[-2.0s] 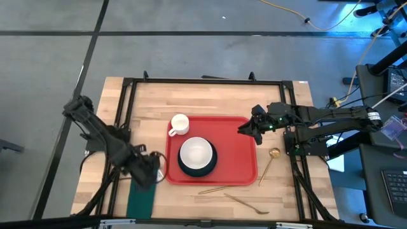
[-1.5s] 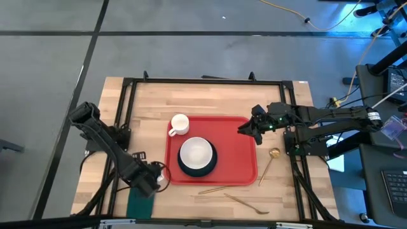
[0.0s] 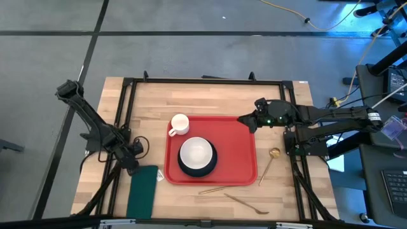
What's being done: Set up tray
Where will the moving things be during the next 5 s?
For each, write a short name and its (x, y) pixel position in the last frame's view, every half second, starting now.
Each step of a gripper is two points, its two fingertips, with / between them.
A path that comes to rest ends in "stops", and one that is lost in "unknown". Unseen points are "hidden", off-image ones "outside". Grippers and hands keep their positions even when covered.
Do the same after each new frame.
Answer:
green napkin: (142, 192) (142, 192) (143, 193) (144, 191) (152, 177) (172, 151) (197, 142) (210, 153) (208, 153) (206, 153) (205, 152)
robot's left gripper: (135, 164)/(138, 170) (137, 167)/(140, 173) (138, 167)/(139, 169) (141, 170)/(141, 170) (149, 163)/(149, 163) (160, 141)/(160, 141) (189, 133)/(189, 133) (203, 142)/(203, 142) (202, 139)/(202, 139) stops
robot's right gripper: (237, 119)/(239, 118) (237, 119)/(239, 118) (237, 119)/(239, 117) (237, 119)/(239, 117) (237, 119)/(239, 117) (237, 119)/(239, 117) (236, 123)/(237, 120) (234, 121)/(233, 115) (224, 126)/(223, 113) (207, 131)/(207, 115) (206, 145)/(204, 131)

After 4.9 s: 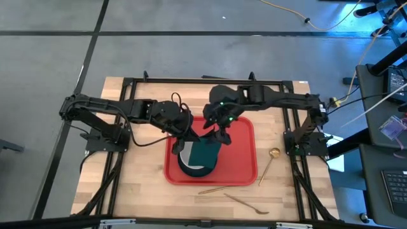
green napkin: (205, 153) (205, 150) (205, 149) (205, 150) (204, 150) (204, 150) (213, 153) (232, 157) (234, 160) (237, 168) (235, 164)
robot's left gripper: (200, 140)/(200, 140) (200, 137)/(200, 137) (200, 136)/(200, 136) (200, 136)/(200, 136) (200, 136)/(200, 136) (200, 136)/(200, 136) (196, 126)/(195, 131) (180, 106)/(180, 110) (180, 110)/(180, 114) stops
robot's right gripper: (206, 144)/(204, 130) (208, 147)/(205, 132) (208, 142)/(208, 127) (207, 141)/(207, 125) (207, 144)/(207, 135) (207, 141)/(207, 139) (215, 141)/(215, 141) (233, 153)/(233, 153) (238, 156)/(238, 155) (239, 162)/(239, 161) (237, 157)/(237, 156)

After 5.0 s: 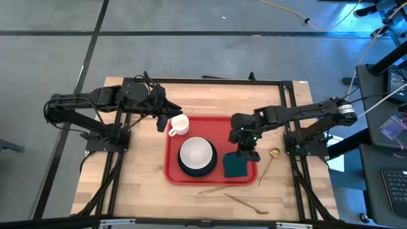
green napkin: (235, 164) (234, 160) (233, 158) (233, 155) stops
robot's right gripper: (237, 157)/(237, 156) (236, 150)/(236, 149) (234, 145)/(233, 144) (233, 144)/(233, 142) (233, 138)/(232, 132) (228, 122)/(230, 116) (263, 152)/(270, 151) (270, 164)/(276, 164) (267, 163)/(273, 163) (271, 162)/(272, 162) (262, 153)/(262, 153)

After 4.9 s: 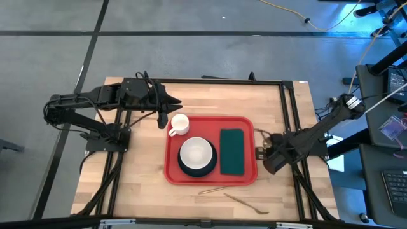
gold spoon: hidden (244, 149) (233, 150) (231, 148) (231, 148) (231, 149) (231, 151) stops
robot's right gripper: (267, 156)/(267, 156) (243, 145)/(243, 145) (233, 147)/(233, 147) (230, 144)/(230, 144) (231, 145)/(231, 145) (231, 146)/(231, 146) (231, 148)/(231, 148) stops

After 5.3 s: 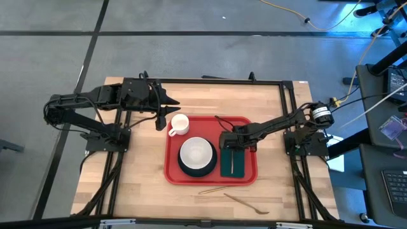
green napkin: (232, 154) (232, 154) (232, 154) (232, 154) (232, 154) (232, 154) (232, 154) (232, 154) (232, 149) (231, 139) (231, 137)
gold spoon: (233, 152) (233, 152) (233, 152) (233, 152) (233, 152) (233, 152) (233, 152) (233, 152) (232, 147) (231, 137) (231, 135)
gold fork: (247, 205) (247, 205) (247, 205) (247, 205) (247, 205) (247, 205) (247, 205) (247, 205) (247, 204) (249, 200) (240, 177)
red tray: (211, 150) (211, 150) (211, 150) (211, 150) (211, 150) (211, 150) (211, 150) (211, 150) (211, 147) (211, 140) (211, 138)
white bowl: (196, 153) (196, 153) (196, 153) (196, 153) (196, 153) (196, 153) (196, 153) (196, 153) (196, 149) (197, 143) (197, 141)
dark blue plate: (197, 158) (197, 158) (197, 158) (197, 158) (197, 158) (197, 158) (197, 158) (197, 158) (198, 155) (198, 148) (198, 146)
gold knife: (223, 188) (223, 188) (223, 188) (223, 188) (223, 188) (223, 188) (223, 188) (223, 188) (222, 185) (219, 180) (218, 181)
robot's left gripper: (180, 104)/(180, 108) (180, 104)/(180, 108) (180, 104)/(180, 108) (179, 104)/(180, 108) (179, 105)/(180, 109) (180, 106)/(181, 110) (185, 111)/(186, 115) (187, 113)/(188, 117) (187, 113)/(188, 117) (188, 118)/(188, 121) (189, 129)/(187, 132)
robot's right gripper: (232, 149)/(233, 149) (232, 149)/(233, 149) (231, 148)/(235, 148) (221, 153)/(224, 152) (234, 192)/(238, 191) (261, 212)/(265, 209) (262, 213)/(264, 209) (261, 213)/(263, 208) (262, 210)/(262, 208) (266, 202)/(266, 202) (253, 188)/(253, 187)

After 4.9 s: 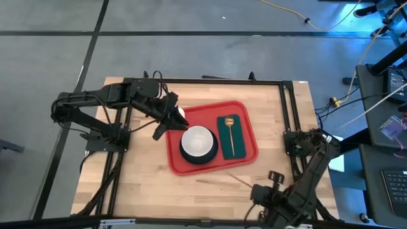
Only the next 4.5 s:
gold fork: (251, 187) (216, 154) (202, 143) (195, 141) (193, 141) (193, 135) (195, 123) (201, 106) (209, 91) (211, 80)
robot's left gripper: (189, 126)/(188, 129) (181, 143)/(179, 145) (183, 143)/(183, 145) (191, 144)/(191, 147) (193, 146)/(193, 146) (196, 141)/(196, 142) (203, 115)/(203, 116) (203, 91)/(204, 92) (209, 87)/(209, 87) (207, 72)/(207, 72)
robot's right gripper: (261, 195)/(261, 195) (229, 149)/(229, 149) (219, 123)/(219, 123) (208, 129)/(208, 129) (208, 129)/(207, 129) (207, 136)/(208, 131) (205, 138)/(212, 130) (212, 121)/(221, 117) (211, 107)/(220, 103) (217, 96)/(226, 91)

